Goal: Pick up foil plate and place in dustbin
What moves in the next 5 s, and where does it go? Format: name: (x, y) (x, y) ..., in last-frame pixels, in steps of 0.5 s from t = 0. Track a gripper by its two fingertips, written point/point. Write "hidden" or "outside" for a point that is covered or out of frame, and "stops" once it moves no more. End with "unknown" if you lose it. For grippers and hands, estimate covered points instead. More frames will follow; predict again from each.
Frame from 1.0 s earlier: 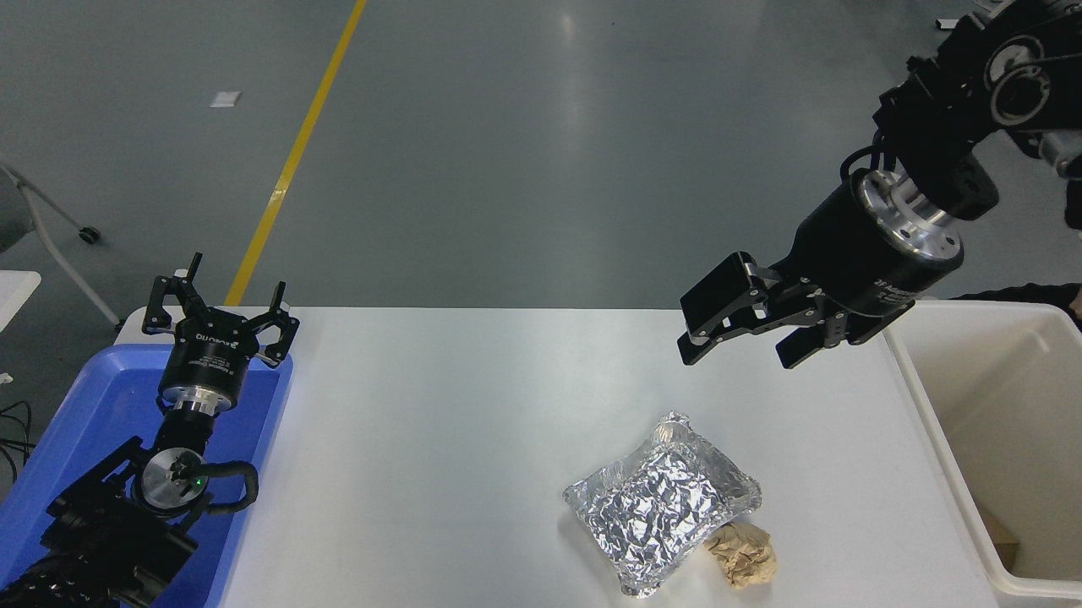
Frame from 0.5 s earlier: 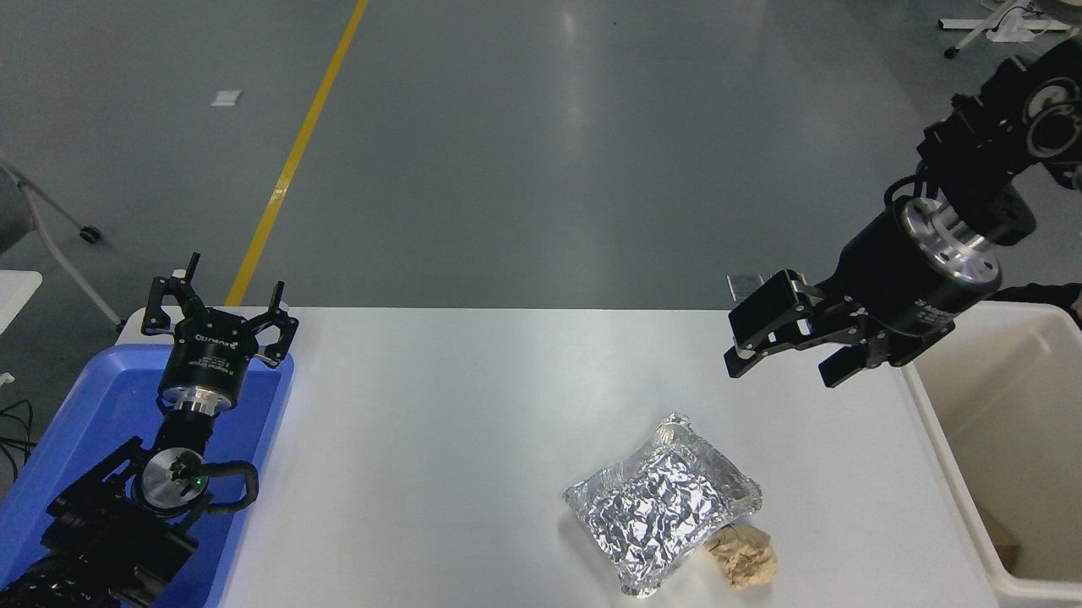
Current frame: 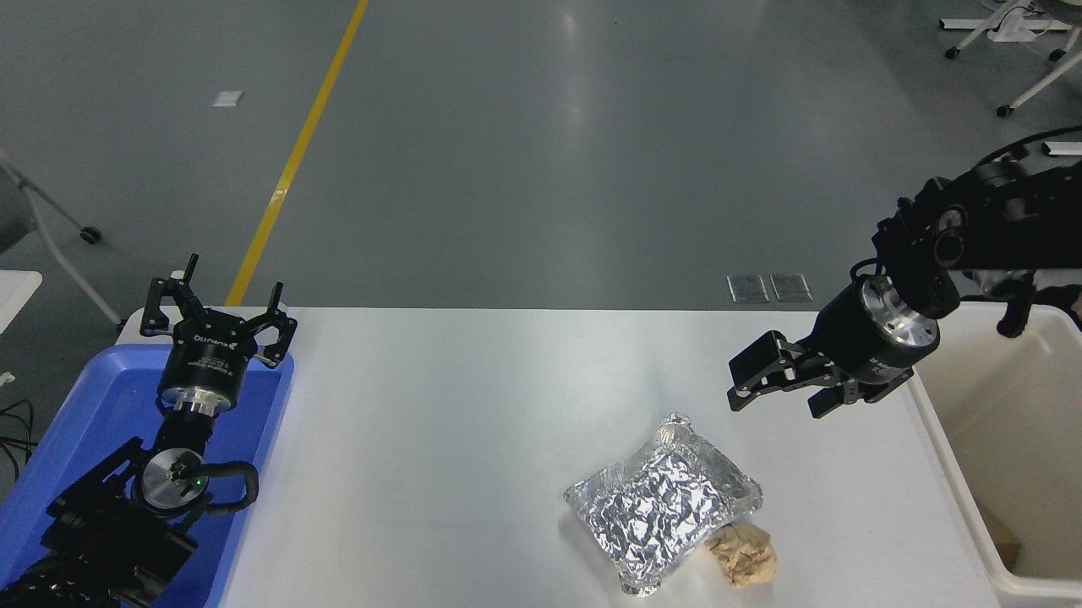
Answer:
crumpled silver foil plate: (661, 503) (661, 503) (661, 502) (670, 457) (697, 354) (732, 293) (899, 257) (1029, 305) (1020, 357) (1021, 390) hidden
robot's right gripper: (738, 408)/(812, 413) (688, 453)/(749, 448) (707, 460)/(707, 460) (715, 443)/(715, 443) (772, 320)/(772, 320) (817, 246)/(817, 246) (995, 241)/(995, 241) outside outside outside (1021, 307)/outside

